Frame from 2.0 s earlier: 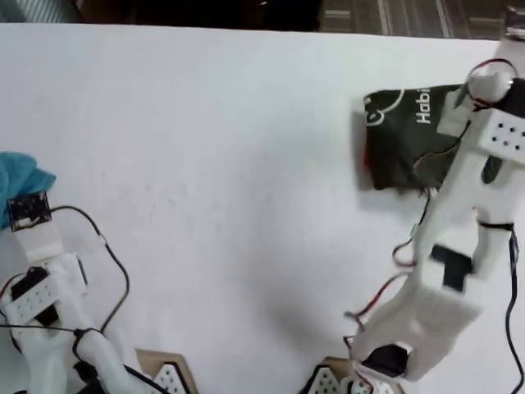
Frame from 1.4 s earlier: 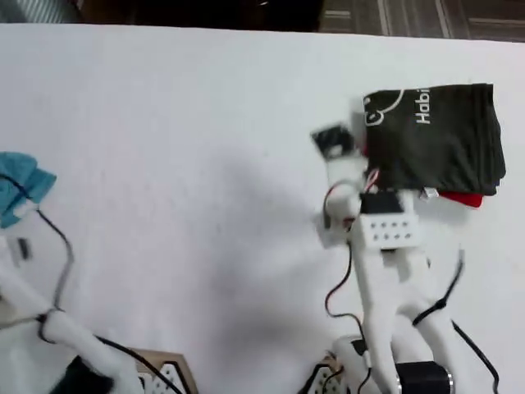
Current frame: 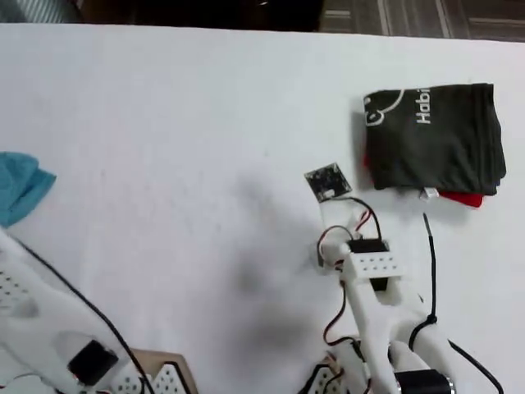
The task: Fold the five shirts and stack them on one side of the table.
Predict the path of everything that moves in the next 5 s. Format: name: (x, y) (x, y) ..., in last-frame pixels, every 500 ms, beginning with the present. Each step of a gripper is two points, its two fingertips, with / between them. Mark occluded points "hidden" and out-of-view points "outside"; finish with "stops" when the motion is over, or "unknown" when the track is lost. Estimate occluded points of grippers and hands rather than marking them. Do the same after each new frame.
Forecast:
teal shirt: (7, 187) (86, 135) (162, 213) (163, 223) (163, 223) (163, 223) (163, 223) (230, 170) (276, 158) (281, 167) (283, 167)
left gripper: outside (49, 114)/(56, 119) (148, 197)/(154, 204) (95, 200)/(116, 231) (0, 268)/(20, 286) (0, 276)/(13, 292) (0, 284)/(6, 298) (4, 262)/(24, 277) (117, 213)/(139, 235) (172, 189)/(190, 216) (188, 181)/(204, 212)
right gripper: (330, 245)/(346, 239) (330, 245)/(346, 239) (330, 245)/(346, 239) (328, 245)/(346, 239) (250, 182)/(276, 168) (207, 184)/(224, 174) (163, 185)/(172, 179) (281, 107)/(290, 103) (348, 109)/(358, 108) (386, 109)/(414, 114) (384, 135)/(413, 140)

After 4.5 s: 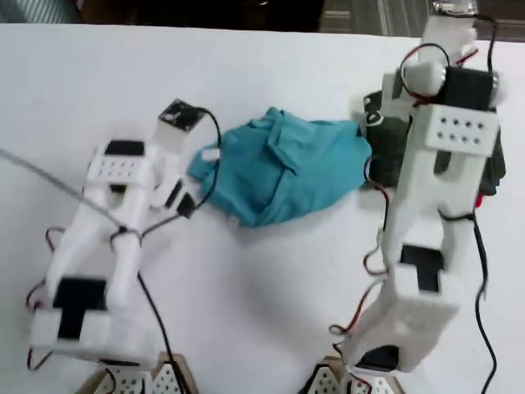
teal shirt: (281, 167) (283, 167) (284, 167) (289, 167) (257, 165) (195, 182) (192, 187) (189, 192) (188, 193) (194, 183) (199, 195)
left gripper: (172, 189)/(190, 216) (188, 181)/(204, 212) (204, 174)/(217, 208) (210, 185)/(212, 194) (131, 156)/(134, 165) (52, 213)/(56, 225) (52, 220)/(56, 231) (52, 226)/(56, 237) (53, 230)/(57, 241) (56, 226)/(61, 236) (64, 229)/(68, 239)
right gripper: (386, 109)/(414, 114) (384, 135)/(413, 140) (383, 161)/(412, 166) (382, 167)/(412, 172) (375, 166)/(404, 170) (295, 130)/(326, 122) (271, 138)/(294, 132) (247, 146)/(262, 141) (227, 146)/(236, 142) (234, 117)/(243, 112) (252, 152)/(263, 146)

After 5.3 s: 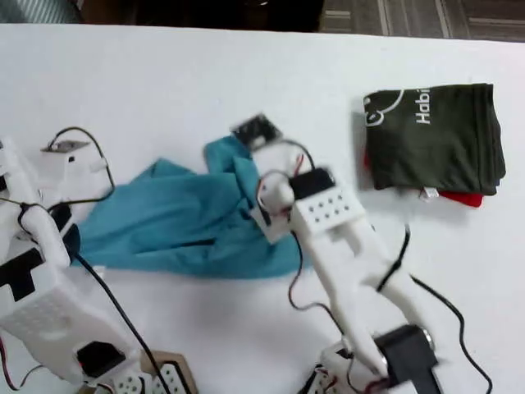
teal shirt: (199, 221) (203, 222) (203, 222) (202, 204) (201, 185) (201, 174) stops
right gripper: (267, 225)/(280, 218) (276, 207)/(304, 190) (261, 190)/(285, 178) (265, 151)/(284, 143) (269, 113)/(283, 108) (278, 101)/(293, 96) (262, 138)/(283, 130) (258, 154)/(274, 147) (275, 136)/(288, 131) (247, 157)/(268, 148) (250, 170)/(267, 162)

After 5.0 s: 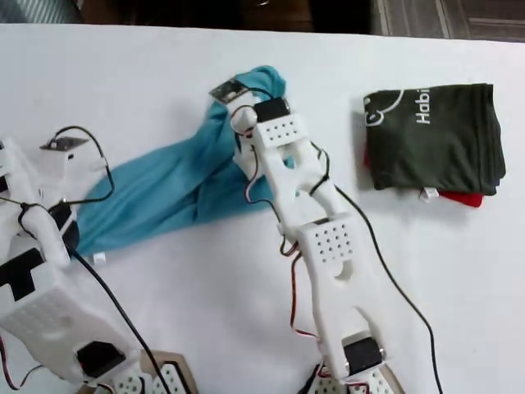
right gripper: (250, 170)/(267, 162) (256, 159)/(265, 154) (260, 142)/(271, 138) (260, 155)/(275, 148) (254, 164)/(270, 157) (256, 164)/(268, 158) (259, 161)/(269, 156) (256, 165)/(266, 160) (259, 155)/(269, 150) (263, 149)/(278, 143) (264, 153)/(283, 145)

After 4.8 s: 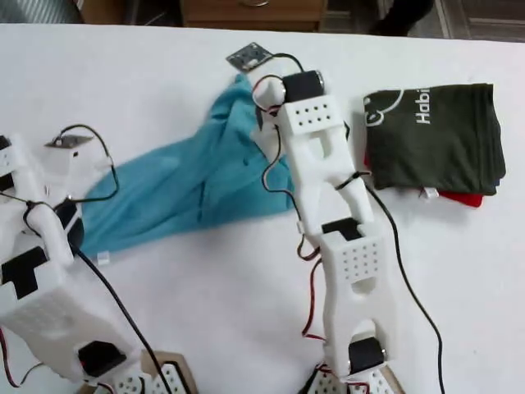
teal shirt: (208, 172) (207, 172) (206, 173) (206, 174) (206, 174) (206, 172) (207, 167) (208, 147) (211, 131) (203, 145) (148, 206)
left gripper: (73, 237)/(77, 248) (73, 237)/(77, 248) (73, 237)/(77, 248) (73, 237)/(77, 248) (73, 237)/(77, 248) (73, 237)/(77, 248) (73, 237)/(77, 248) (68, 180)/(73, 188) (54, 132)/(61, 138) (14, 128)/(22, 132) (4, 142)/(13, 148)
right gripper: (265, 149)/(285, 142) (262, 158)/(281, 150) (260, 167)/(277, 159) (257, 176)/(273, 167) (258, 173)/(270, 167) (258, 165)/(267, 160) (262, 145)/(272, 140) (278, 101)/(288, 96) (298, 61)/(308, 56) (318, 51)/(334, 45) (285, 87)/(315, 79)

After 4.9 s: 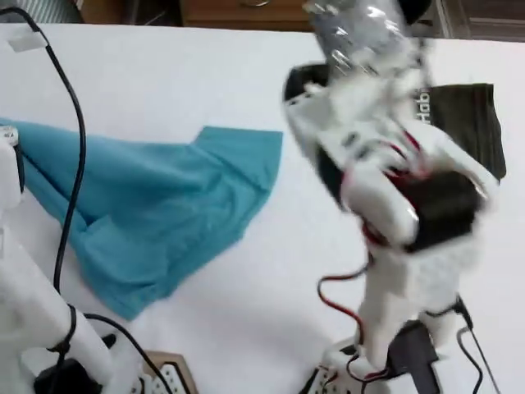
teal shirt: (148, 205) (148, 209) (148, 213) (164, 194) (182, 179) (197, 171) (199, 171) (199, 171) (199, 172) (198, 168) (182, 151)
left gripper: (4, 140)/(14, 146) (2, 152)/(9, 157) (0, 164)/(4, 168) (6, 175)/(14, 177) (29, 188)/(38, 190) (52, 199)/(62, 201) (52, 198)/(61, 201) (51, 197)/(61, 199) (51, 197)/(61, 199) (51, 197)/(61, 199) (47, 156)/(56, 159)
right gripper: (292, 76)/(324, 67) (258, 134)/(280, 127) (223, 193)/(235, 187) (256, 149)/(265, 144) (273, 127)/(284, 122) (269, 131)/(284, 125) (232, 168)/(252, 158) (219, 176)/(238, 167) (221, 178)/(231, 172) (218, 155)/(228, 150) (230, 87)/(240, 82)

